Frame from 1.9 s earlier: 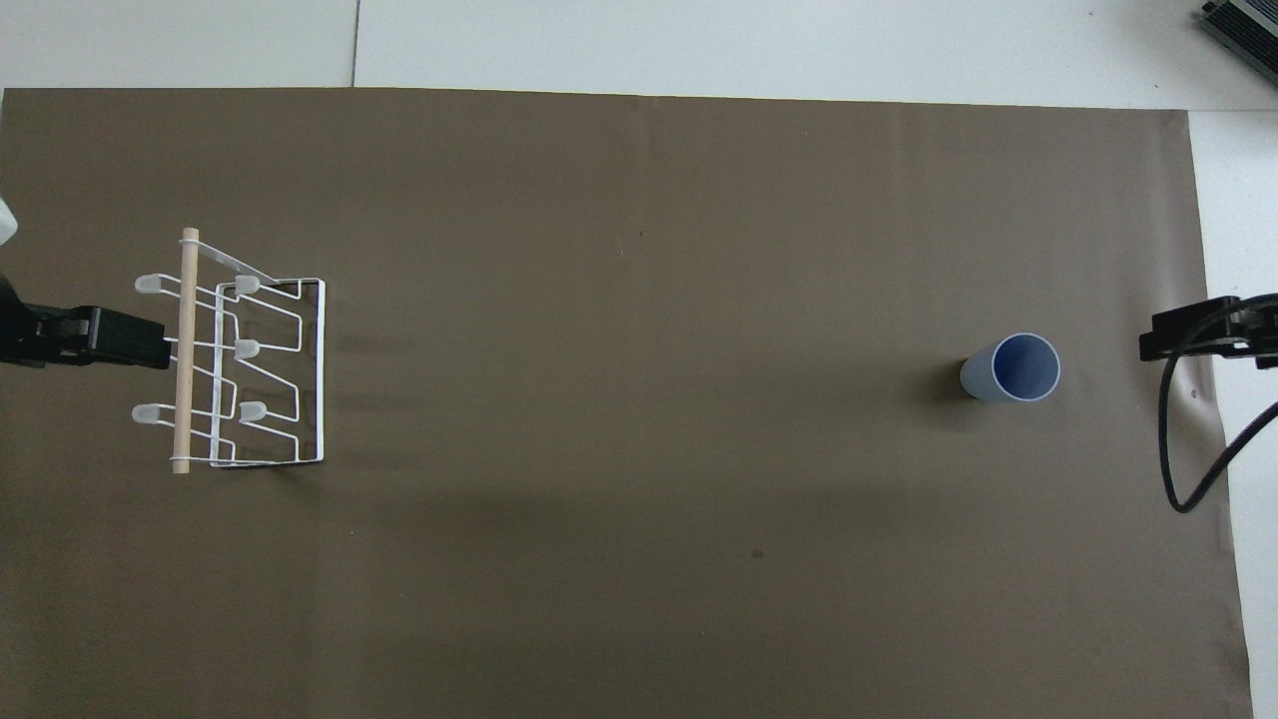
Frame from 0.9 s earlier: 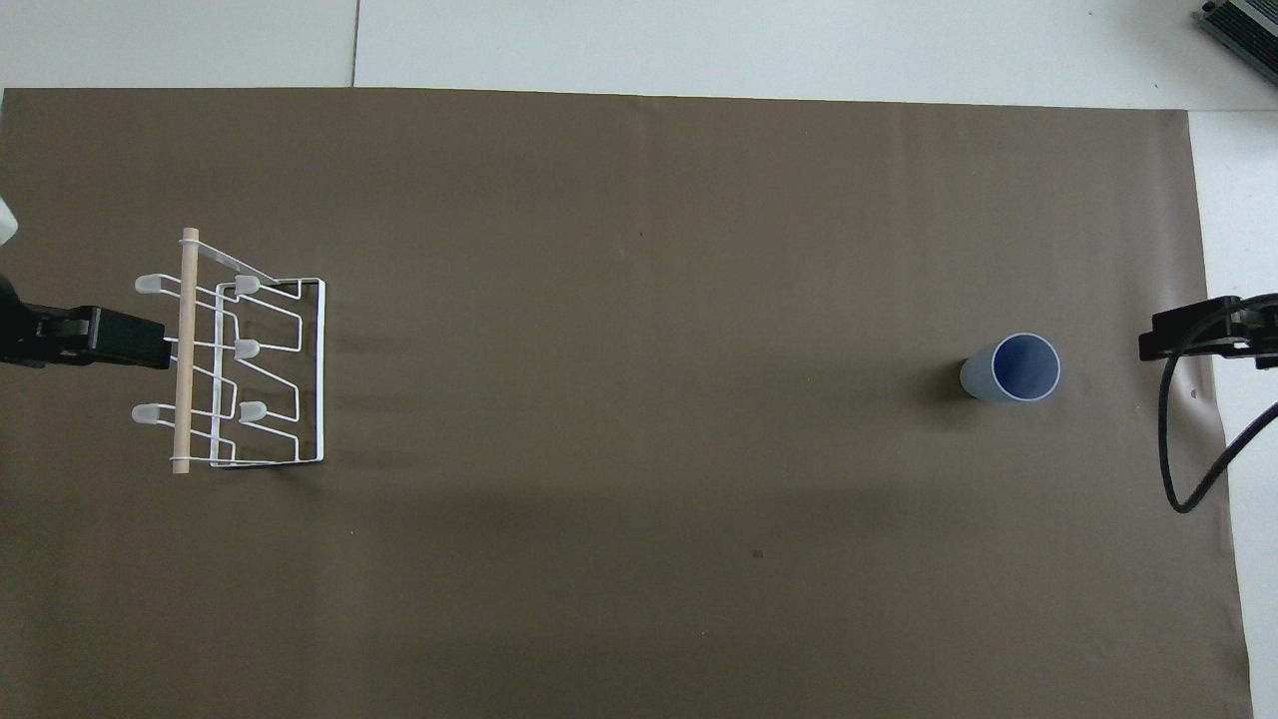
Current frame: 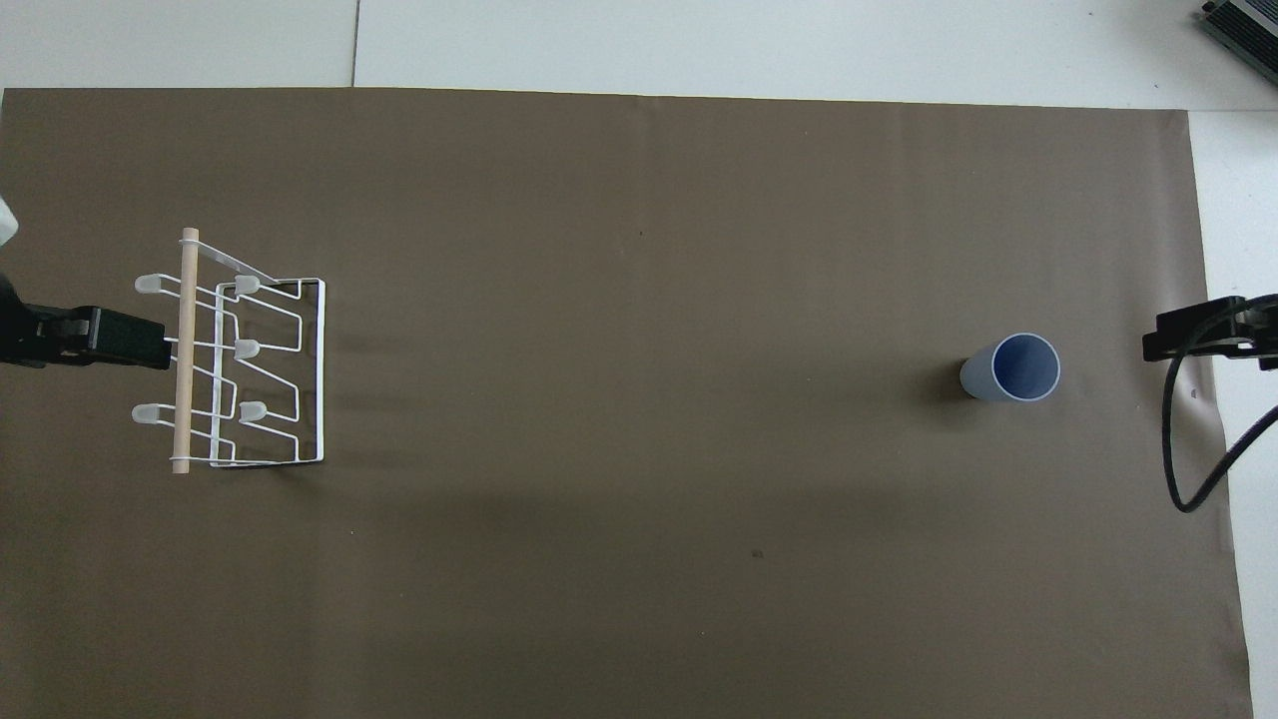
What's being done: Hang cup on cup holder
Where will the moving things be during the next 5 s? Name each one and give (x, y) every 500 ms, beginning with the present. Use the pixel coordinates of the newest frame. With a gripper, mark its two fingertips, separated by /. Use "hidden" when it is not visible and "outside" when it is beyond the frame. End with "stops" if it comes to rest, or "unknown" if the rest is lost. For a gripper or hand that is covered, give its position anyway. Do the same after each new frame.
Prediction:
robot's right gripper: (1250, 361)/(1144, 353) (1185, 354)/(1090, 347) (1129, 350)/(1044, 343) (1103, 353)/(1025, 345) (1091, 358)/(1015, 352) (1094, 369)/(1019, 363) (1089, 379)/(1016, 373) (1085, 384)/(1012, 378) (1067, 383)/(1021, 379) (1043, 380)/(1039, 380) (1043, 379)/(1039, 378)

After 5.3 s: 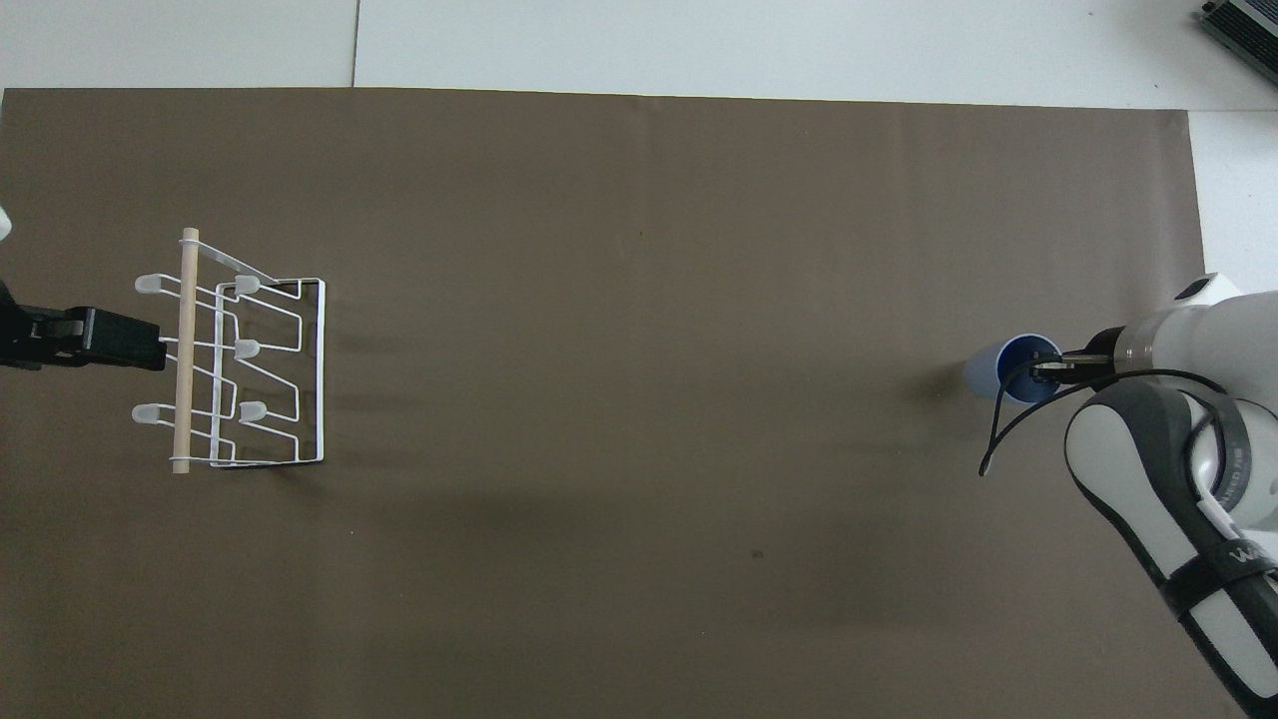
blue plastic cup: (1014, 369) (1024, 352) (1079, 326) (1100, 331) (1042, 332) (936, 318) (828, 302) (700, 295) (556, 308) (465, 333) (460, 330)
robot's left gripper: (152, 354)/(35, 355) (144, 359)/(26, 361) (127, 363)/(9, 377) (181, 350)/(85, 399) (237, 315)/(171, 399) (327, 292)/(298, 404) (295, 265)/(298, 389) (343, 278)/(350, 405) (440, 263)/(460, 393) (423, 241)/(450, 373) (411, 231)/(440, 366)
robot's right gripper: (1046, 371)/(1042, 371) (1075, 346)/(1071, 346) (1124, 327)/(1119, 327) (1165, 341)/(1160, 341) (1065, 348)/(1060, 348) (962, 313)/(958, 314) (869, 312)/(866, 311) (730, 306)/(726, 306) (611, 314)/(606, 313) (524, 338)/(519, 337) (520, 335)/(514, 334)

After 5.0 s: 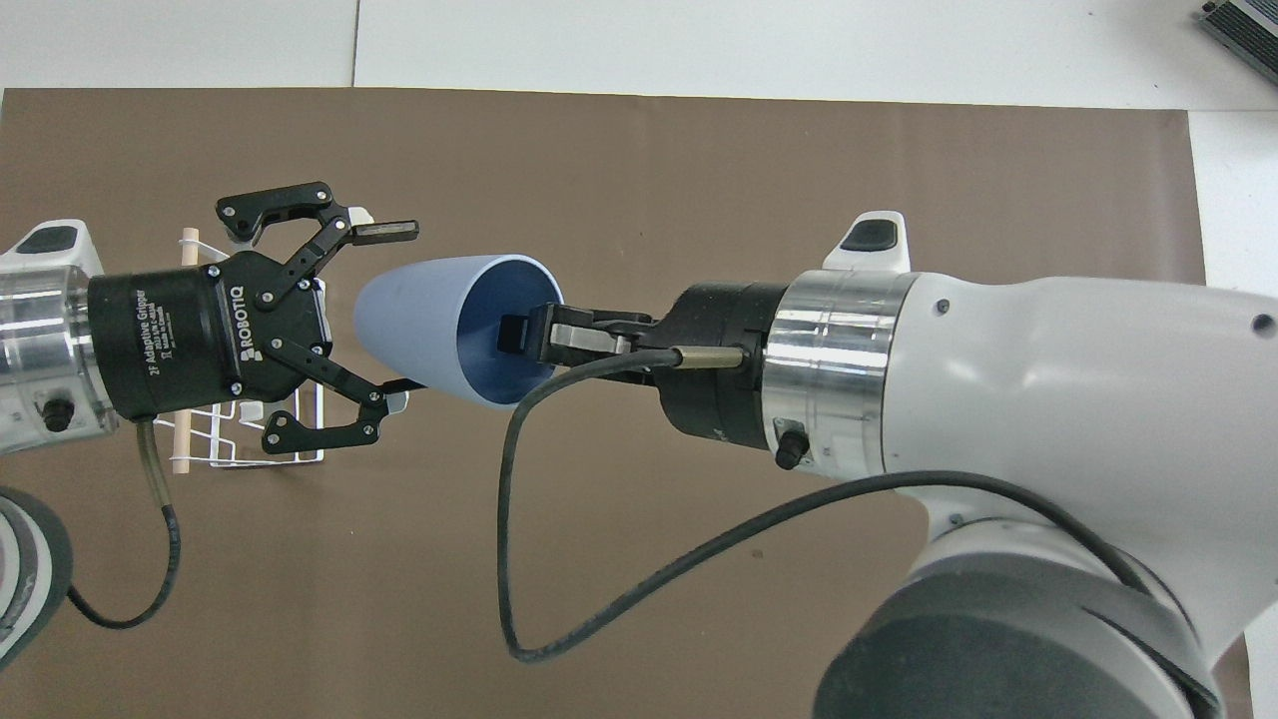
blue plastic cup: (459, 330) (462, 332) (465, 334) (465, 334) (464, 340) (457, 349) (412, 361) (327, 369) (259, 348) (206, 312) (208, 272)
robot's left gripper: (410, 232)/(440, 367) (413, 246)/(438, 390) (426, 263)/(446, 402) (428, 267)/(447, 399) (431, 276)/(445, 385) (429, 280)/(442, 388) (396, 298)/(399, 393) (313, 304)/(301, 388) (248, 308)/(212, 382) (166, 243)/(119, 311) (181, 199)/(130, 254)
robot's right gripper: (520, 335)/(514, 334) (522, 337)/(516, 336) (523, 339)/(517, 338) (522, 341)/(517, 340) (522, 346)/(517, 345) (546, 347)/(505, 329) (595, 351)/(501, 307) (615, 335)/(524, 290) (728, 309)/(631, 288) (882, 291)/(782, 300) (1044, 300)/(938, 313)

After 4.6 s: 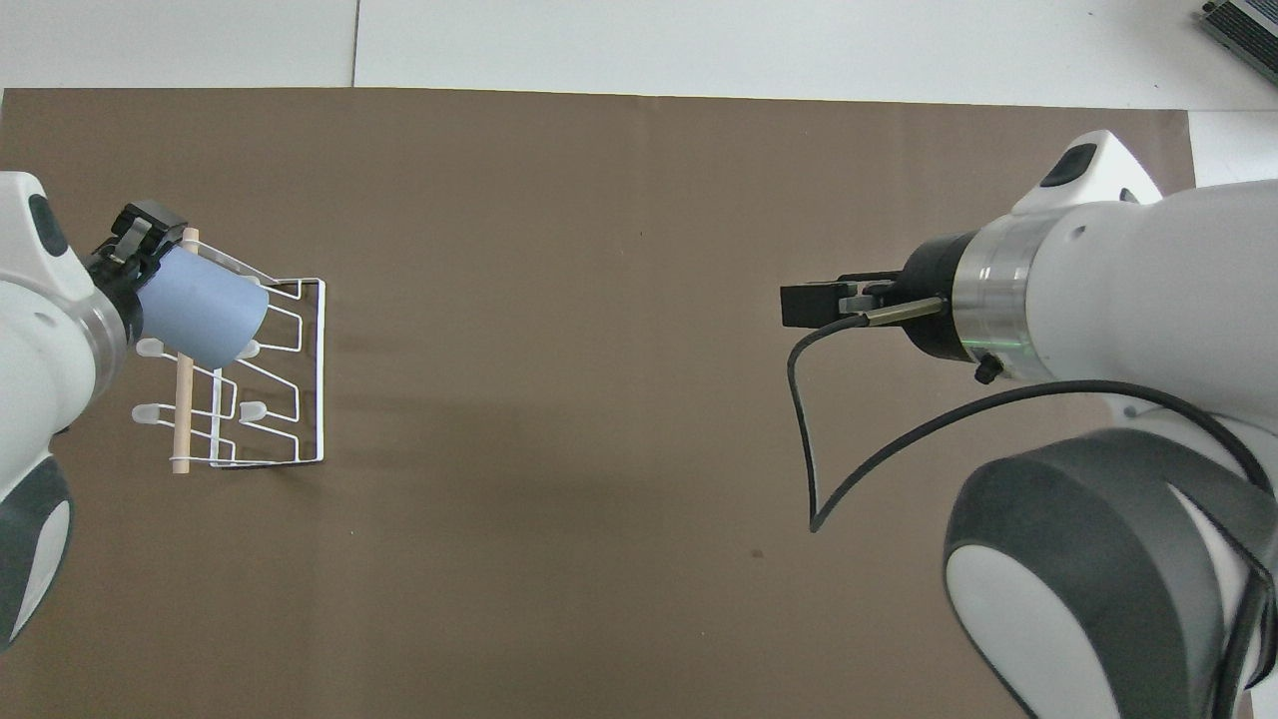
blue plastic cup: (198, 306) (212, 262) (219, 260) (240, 278) (257, 291) (271, 301) stops
robot's left gripper: (153, 226)/(105, 293) (181, 195)/(130, 250) (187, 195)/(135, 246) (207, 220)/(157, 269) (230, 236)/(180, 283) (234, 223)/(169, 286) (238, 206)/(163, 264) (220, 222)/(129, 268) (204, 276)/(94, 301) (130, 313)/(7, 323) (110, 326)/outside
robot's right gripper: (925, 287)/(825, 299) (1077, 305)/(970, 317) (1225, 340)/(1104, 339) outside/(1184, 344) outside/(1176, 376) outside/(1164, 375) stops

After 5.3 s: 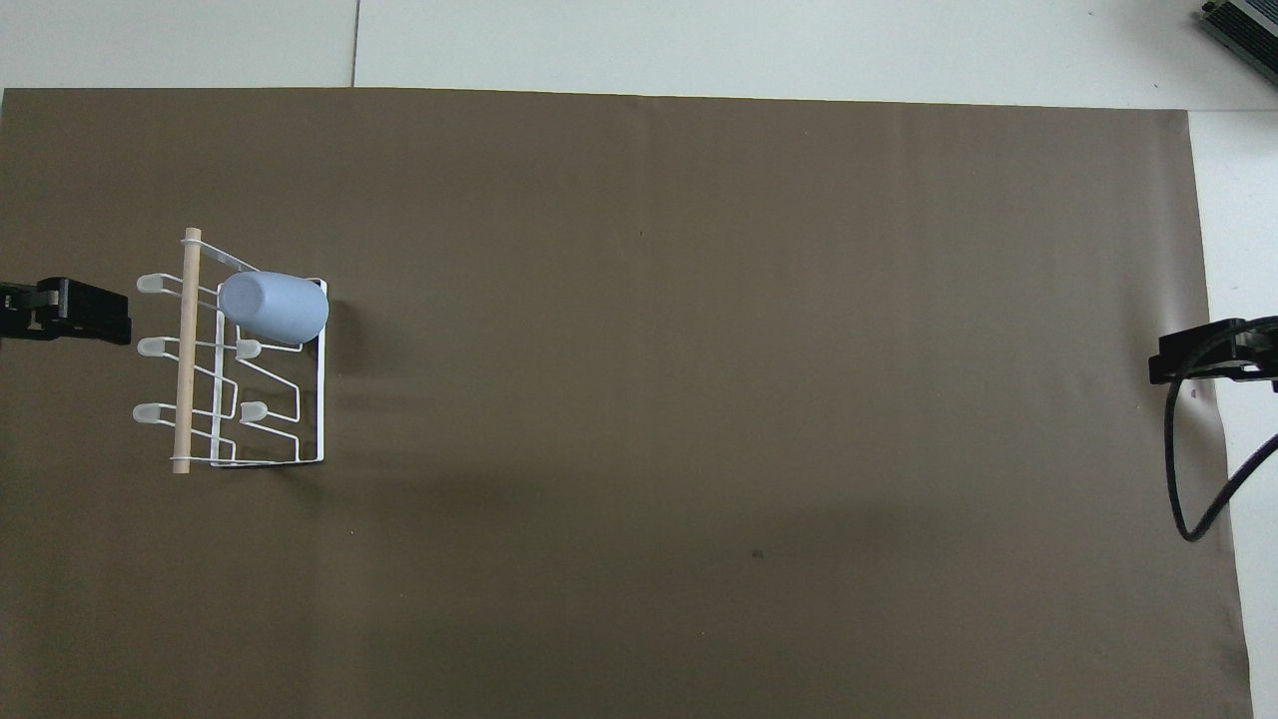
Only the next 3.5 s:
robot's left gripper: (114, 328)/outside (118, 342)/outside (126, 356)/(8, 351) (137, 356)/(22, 355) (132, 367)/(13, 366) stops

